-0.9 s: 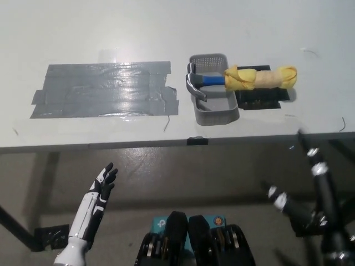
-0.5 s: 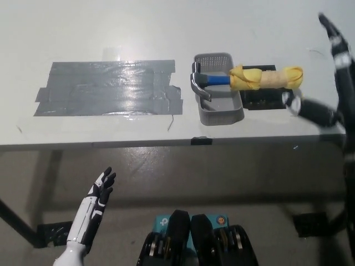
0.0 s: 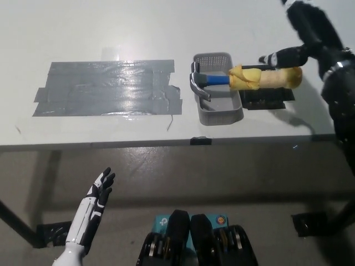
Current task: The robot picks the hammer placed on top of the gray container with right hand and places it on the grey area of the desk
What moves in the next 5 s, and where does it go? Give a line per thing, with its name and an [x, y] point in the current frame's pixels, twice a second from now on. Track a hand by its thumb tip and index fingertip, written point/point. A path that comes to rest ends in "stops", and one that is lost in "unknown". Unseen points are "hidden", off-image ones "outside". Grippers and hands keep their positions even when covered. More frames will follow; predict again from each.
hammer with yellow-wrapped handle: [247, 79] [247, 79] [247, 79] [247, 79] [247, 79] [248, 78] [248, 77] [248, 76] [234, 69] [178, 44] [119, 30]
left robot hand: [110, 189]/[109, 168] [110, 189]/[108, 168] [109, 188]/[108, 167] [108, 187]/[107, 166] [108, 186]/[107, 166] [108, 186]/[106, 165] [108, 186]/[106, 165] [108, 185]/[106, 164] [108, 185]/[106, 164] [106, 182]/[105, 162] [106, 179]/[105, 159]
right robot hand: [260, 60]/[277, 0] [255, 79]/[251, 22] [251, 95]/[239, 41] [248, 98]/[235, 48] [248, 104]/[237, 60] [245, 102]/[241, 67] [244, 99]/[245, 67] [244, 98]/[246, 66] [232, 88]/[226, 54] [182, 63]/[167, 24] [128, 47]/[108, 9]

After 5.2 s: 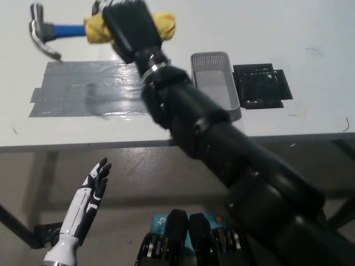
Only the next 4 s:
hammer with yellow-wrapped handle: [104, 30] [106, 81] [119, 90] [141, 100] [146, 98] stops
left robot hand: [106, 178]/[105, 158] [113, 177]/[114, 156] [118, 176]/[119, 154] [122, 174]/[123, 152] [123, 177]/[123, 151] [122, 174]/[124, 153] [122, 176]/[124, 155] [113, 176]/[114, 156] [103, 180]/[102, 159]
right robot hand: [114, 47]/[94, 10] [114, 99]/[101, 65] [122, 106]/[111, 68] [131, 111]/[117, 60] [125, 97]/[119, 48] [118, 29]/[154, 0] [209, 83]/[227, 14] [252, 166]/[279, 104] [258, 203]/[289, 148]

